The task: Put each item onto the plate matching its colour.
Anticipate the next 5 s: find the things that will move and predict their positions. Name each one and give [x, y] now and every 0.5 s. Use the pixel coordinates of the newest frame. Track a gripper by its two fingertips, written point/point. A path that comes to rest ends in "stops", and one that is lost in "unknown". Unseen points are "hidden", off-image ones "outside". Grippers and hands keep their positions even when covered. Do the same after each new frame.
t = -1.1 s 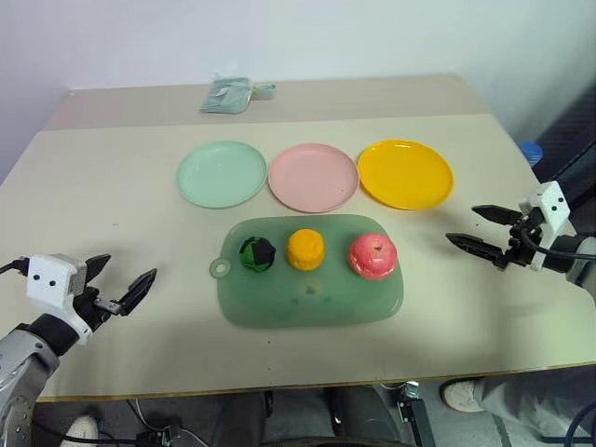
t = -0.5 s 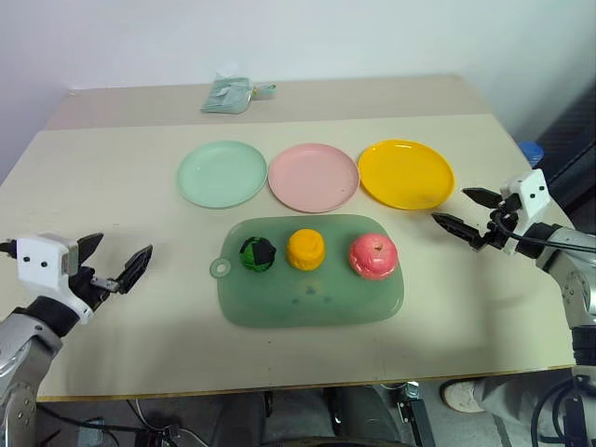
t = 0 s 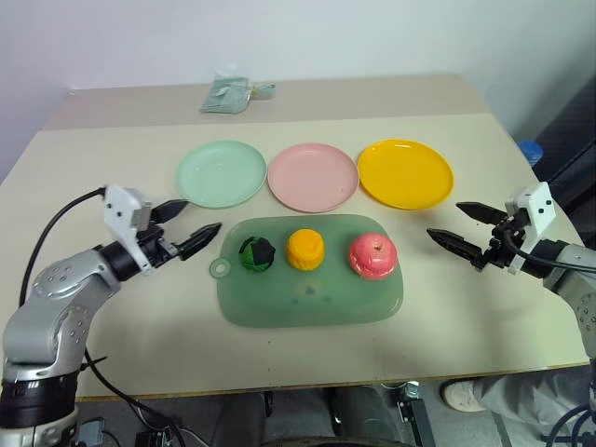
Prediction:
green and black toy vegetable: [257, 254] [260, 249] [272, 223] [268, 201] [263, 202] [245, 173] [220, 167] [202, 184] [207, 183] [207, 183] [199, 184]
yellow toy corn piece: [305, 250] [305, 250] [307, 250] [311, 250] [311, 250] [311, 250] [309, 250] [308, 251] [311, 251] [327, 223] [385, 173]
left gripper: [189, 201]/[222, 223] [253, 224]/[265, 259] [241, 204]/[256, 227] [230, 169]/[257, 186] [268, 185]/[288, 210] [242, 160]/[259, 176] [205, 141]/[232, 157] [185, 164]/[220, 184] [220, 250]/[242, 288] [224, 247]/[247, 283] [239, 248]/[262, 286]
right gripper: [455, 204]/[426, 230] [446, 221]/[420, 253] [454, 222]/[426, 254] [444, 218]/[417, 250] [442, 216]/[413, 247] [439, 207]/[409, 239] [402, 206]/[376, 242] [348, 211]/[326, 250] [325, 222]/[302, 254] [333, 205]/[313, 229] [388, 149]/[365, 165]

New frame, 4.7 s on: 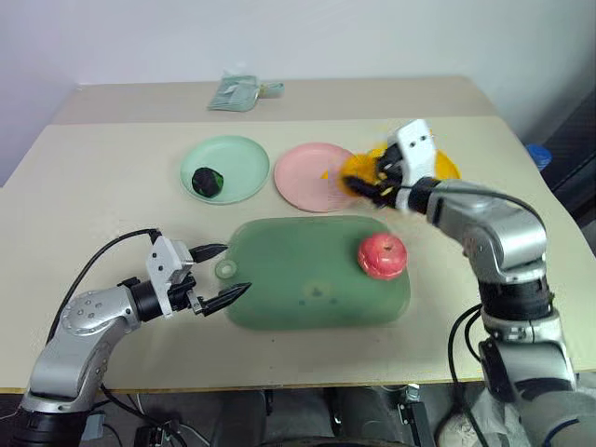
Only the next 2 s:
green and black toy vegetable: [207, 183] [195, 185] stops
yellow toy corn piece: [359, 174] [402, 172] [409, 176] stops
pinkish-red apple: [382, 255] [373, 253] [377, 255] [359, 214] [331, 175]
left gripper: [228, 247]/[251, 283] [246, 250]/[268, 288] [238, 266]/[258, 303] [234, 266]/[254, 303] [227, 241]/[256, 274]
right gripper: [367, 160]/[343, 179] [402, 142]/[380, 156] [394, 231]/[379, 267] [372, 197]/[350, 226] [337, 159]/[314, 178]

